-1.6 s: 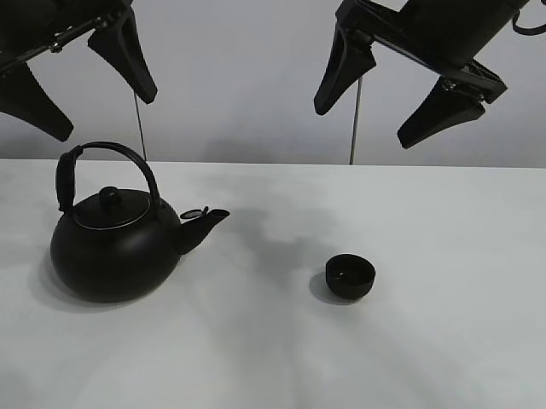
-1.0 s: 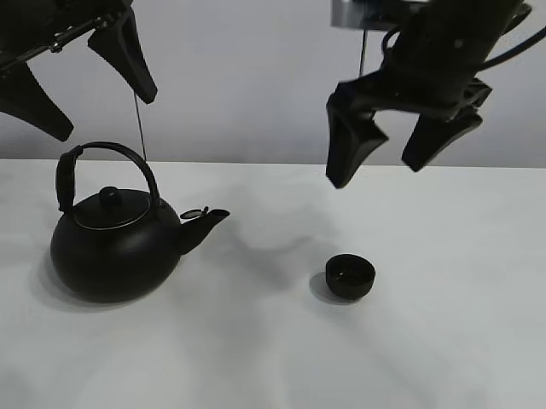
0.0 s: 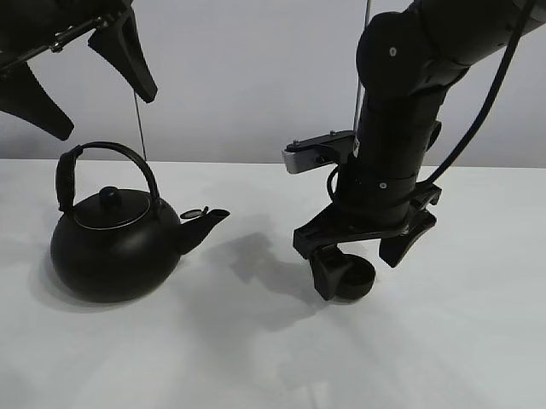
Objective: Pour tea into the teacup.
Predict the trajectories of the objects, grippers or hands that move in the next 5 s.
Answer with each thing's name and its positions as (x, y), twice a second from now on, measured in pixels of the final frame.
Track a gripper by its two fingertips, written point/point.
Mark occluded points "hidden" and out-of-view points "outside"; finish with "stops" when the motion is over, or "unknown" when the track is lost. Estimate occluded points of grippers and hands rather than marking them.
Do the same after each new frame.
small black teacup: (350, 277) (349, 277) (348, 277) (308, 257) (277, 247) (275, 265) (272, 265) (270, 269) stops
right gripper: (328, 297)/(391, 264) (331, 296)/(383, 269) (335, 295)/(376, 274) (294, 274)/(336, 255) (263, 265)/(304, 246) (262, 283)/(302, 261) (259, 284)/(299, 262) (259, 271)/(306, 249) (264, 209)/(334, 185) (441, 127)/(518, 109) outside

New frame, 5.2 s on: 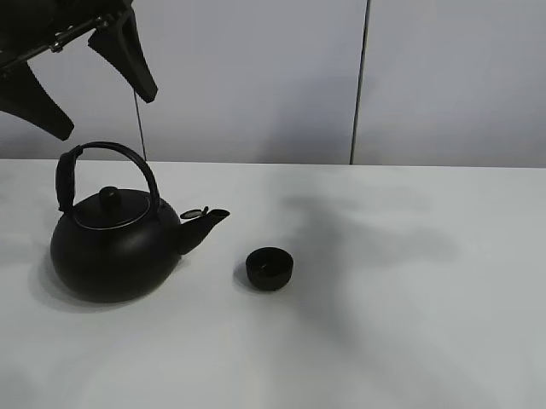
left gripper: (67, 135)/(151, 99) (67, 135)/(151, 99) (67, 135)/(151, 99) (67, 135)/(151, 99) (67, 135)/(151, 99) (67, 135)/(151, 99) (68, 134)/(151, 97) (66, 102)/(146, 72) outside (70, 35)/(52, 22) (80, 112)/(62, 103)

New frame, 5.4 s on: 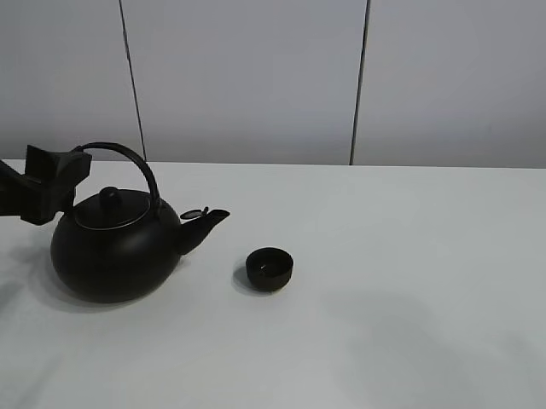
left gripper: (87, 167)/(70, 161) (86, 177)/(69, 170) (86, 181)/(68, 174) (97, 186)/(47, 174) (104, 192)/(39, 176) (103, 188)/(77, 175) (116, 198)/(91, 181) (114, 200)/(94, 179) (104, 203)/(91, 179) (104, 206)/(88, 179) (110, 208)/(96, 179)

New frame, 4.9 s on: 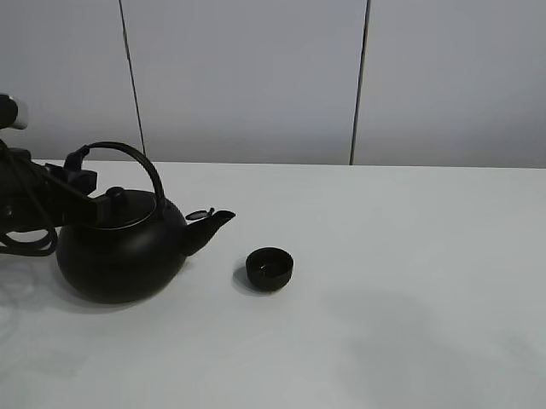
black teapot: (127, 237) (137, 224) (148, 211) (154, 209) (159, 207) (161, 214) (160, 220) (161, 222) (165, 224) stops
left gripper: (108, 210)/(94, 181) (117, 197)/(105, 167) (125, 185)/(117, 154) (131, 181)/(125, 150) (137, 178)/(132, 148) (141, 184)/(137, 154) (141, 190)/(138, 158) (143, 193)/(142, 159) (148, 194)/(149, 159) stops

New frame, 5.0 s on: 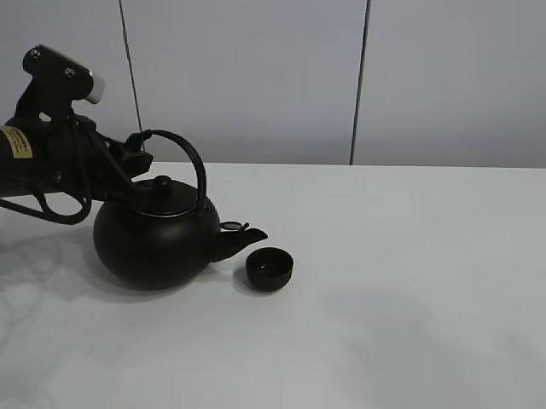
black teapot: (164, 228) (176, 232) (173, 229) (175, 219) (179, 224) (178, 225) (178, 225) (177, 225) (177, 224) (178, 223) (182, 218)
left gripper: (148, 198)/(149, 162) (162, 201)/(162, 166) (160, 199)/(160, 164) (164, 189)/(162, 155) (167, 198)/(172, 157) (166, 199)/(172, 157) (166, 199)/(172, 157) (166, 200)/(173, 157) (165, 200)/(173, 156) (166, 197)/(173, 155) (168, 190)/(174, 153)

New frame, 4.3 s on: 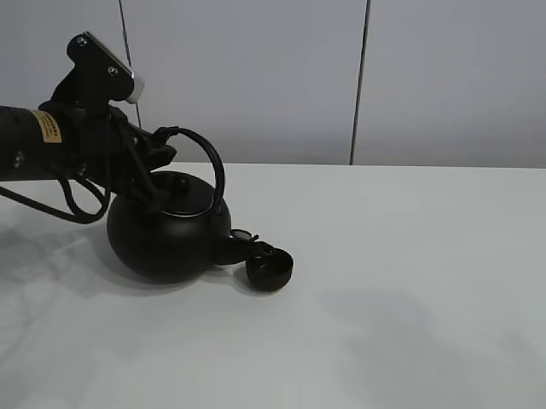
black teapot: (177, 224) (181, 220) (184, 216) (188, 211) (176, 215) (150, 234) (139, 244) stops
left gripper: (165, 200)/(173, 156) (167, 192)/(174, 154) (170, 185)/(174, 151) (173, 177)/(175, 149) (155, 185)/(151, 157) (130, 207)/(121, 176) (119, 216)/(109, 184) (120, 204)/(92, 179) (122, 195)/(70, 175) (126, 191)/(60, 165) (96, 141)/(70, 116)

